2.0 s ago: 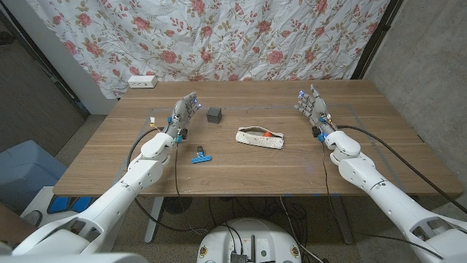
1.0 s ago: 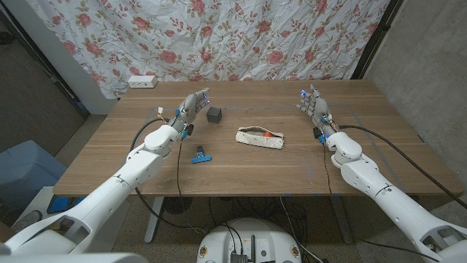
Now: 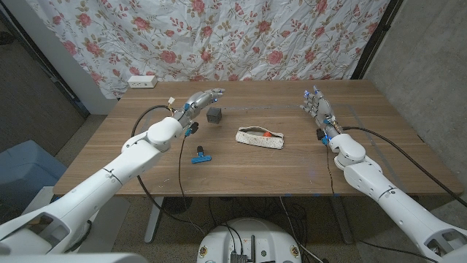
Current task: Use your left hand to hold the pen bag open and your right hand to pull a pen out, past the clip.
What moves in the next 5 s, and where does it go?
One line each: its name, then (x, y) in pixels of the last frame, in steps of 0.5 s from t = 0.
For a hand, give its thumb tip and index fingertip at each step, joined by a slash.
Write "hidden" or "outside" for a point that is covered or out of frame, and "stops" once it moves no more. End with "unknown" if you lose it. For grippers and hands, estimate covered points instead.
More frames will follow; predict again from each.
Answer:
left robot hand: (224, 90)/(222, 93) (231, 96)/(232, 95) (237, 102)/(240, 98) (243, 106)/(245, 103) (247, 109)/(249, 107) (249, 112)/(251, 111) (249, 116)/(252, 115) (250, 122)/(252, 121) (250, 127)/(252, 125) (249, 130)/(251, 128) (248, 132)/(250, 130)
right robot hand: (314, 86)/(306, 92) (317, 88)/(308, 94) (319, 90)/(309, 96) (320, 91)/(311, 97) (321, 92)/(312, 98) stops

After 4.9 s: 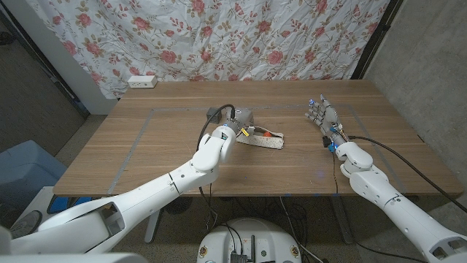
right robot hand: (321, 95)/(311, 101) (321, 95)/(311, 101) (321, 95)/(310, 102) (320, 96)/(310, 102) (319, 96)/(309, 102) (318, 96)/(309, 102) (317, 95)/(308, 101) (313, 92)/(305, 98) (304, 91)/(298, 95) (293, 94)/(293, 96) (288, 98)/(288, 97)

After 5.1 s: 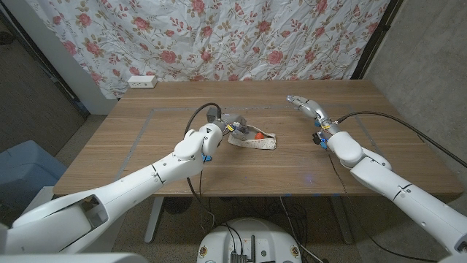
right robot hand: (287, 99)/(287, 97) (282, 103)/(285, 100) (278, 107)/(282, 101) (272, 115)/(277, 105) (269, 119)/(272, 109) (268, 124)/(269, 114) (266, 129)/(266, 118) (265, 132)/(264, 122) (265, 135)/(264, 126) (265, 137)/(263, 129) (264, 138)/(263, 132)

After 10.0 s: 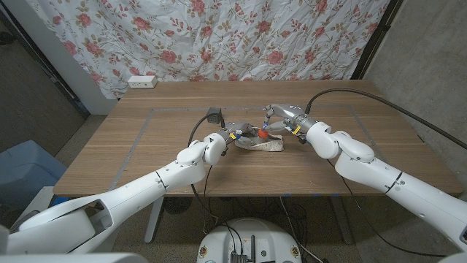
small orange-red toy strawberry: (263, 133) (266, 129) (269, 126) (274, 122) (280, 120) (286, 119) (291, 118) (296, 118) (299, 120) (301, 123) (301, 126)
left robot hand: (255, 143)/(257, 134) (255, 143)/(257, 135) (255, 143)/(258, 135) (255, 143)/(258, 135) (255, 141)/(258, 135) (256, 139)/(257, 133) (256, 136)/(257, 130) (256, 132)/(256, 125) (253, 126)/(255, 121) (250, 120)/(250, 114) (246, 117)/(247, 112)
right robot hand: (265, 129)/(264, 128) (268, 125)/(267, 123) (271, 121)/(271, 119) (276, 117)/(277, 116) (282, 115)/(283, 113) (288, 113)/(289, 111) (293, 113)/(295, 111) (298, 112)/(299, 111) (301, 114)/(304, 113) (304, 118)/(304, 117) (304, 121)/(304, 119)

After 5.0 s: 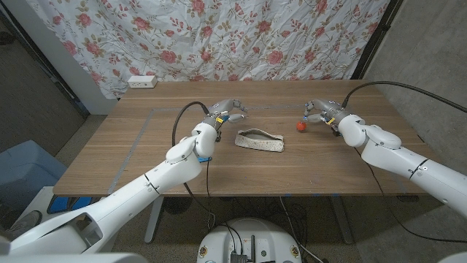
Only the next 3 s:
left robot hand: (246, 117)/(247, 112) (241, 118)/(241, 112) (239, 118)/(239, 113) (237, 117)/(236, 111) (235, 114)/(232, 108) (230, 111)/(226, 104) (225, 107)/(220, 101)
right robot hand: (304, 121)/(304, 119) (302, 122)/(302, 120) (300, 123)/(300, 120) (299, 122)/(299, 117) (299, 122)/(298, 113) (297, 116)/(299, 107) (296, 109)/(300, 101)

